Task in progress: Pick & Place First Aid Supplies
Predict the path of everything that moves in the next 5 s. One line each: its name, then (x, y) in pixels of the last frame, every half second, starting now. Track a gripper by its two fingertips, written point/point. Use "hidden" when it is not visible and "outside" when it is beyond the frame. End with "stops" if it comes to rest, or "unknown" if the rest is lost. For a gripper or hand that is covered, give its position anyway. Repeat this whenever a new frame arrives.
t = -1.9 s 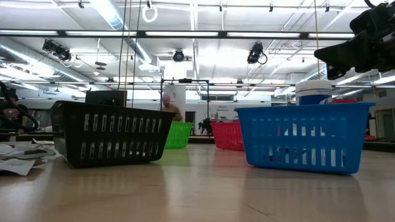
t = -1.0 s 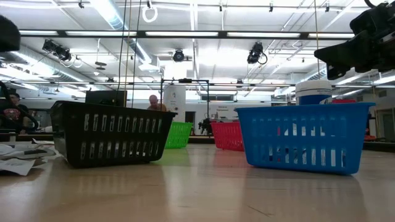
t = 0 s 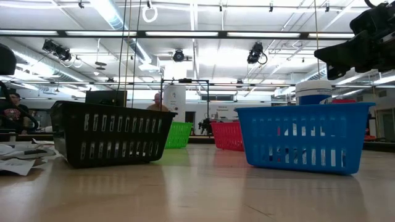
off-white paper packet: hidden hidden hidden hidden hidden hidden (95, 44) (136, 72) hidden hidden hidden
robot's left gripper: outside outside outside outside outside (2, 39)/outside (119, 56)/(77, 58) (141, 79)/(110, 80) (129, 103)/(99, 104) (139, 105)/(97, 104) (121, 87)/(66, 83)

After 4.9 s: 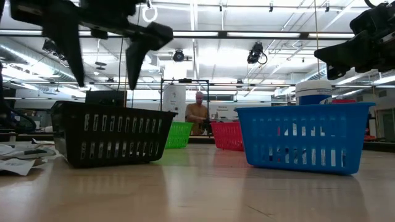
robot's left gripper: (129, 89)/(79, 86) (70, 74)/outside outside outside outside outside outside outside outside outside outside

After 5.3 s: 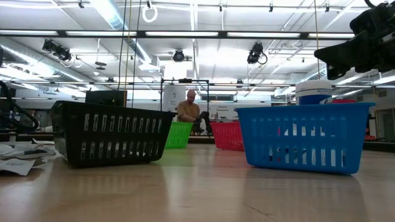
robot's left gripper: outside outside outside outside (33, 67)/outside (111, 83)/(76, 78) (129, 86)/(83, 82) (105, 23)/outside outside outside outside

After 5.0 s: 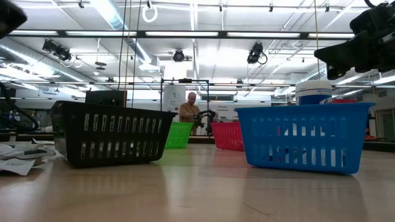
robot's left gripper: outside outside outside outside (24, 162)/outside (25, 167)/outside (13, 171)/outside outside outside outside outside

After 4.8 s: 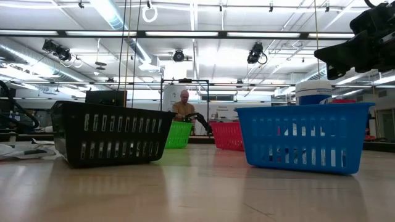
white gauze packet: hidden hidden hidden (97, 54) (134, 65) (107, 65) hidden hidden hidden hidden hidden
robot's left gripper: outside outside (102, 20)/(72, 20) (108, 58)/(76, 56) (140, 65)/(119, 70) (117, 70)/(90, 66) (118, 72)/(81, 64) (110, 65)/(67, 58) (98, 53)/(56, 45) (79, 30)/(30, 10) (29, 62)/outside

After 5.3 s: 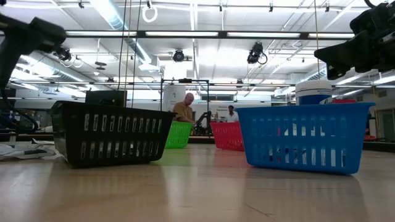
robot's left gripper: outside outside (8, 135)/outside (19, 141)/outside (17, 142)/outside (14, 150)/outside (8, 156)/outside outside outside outside outside

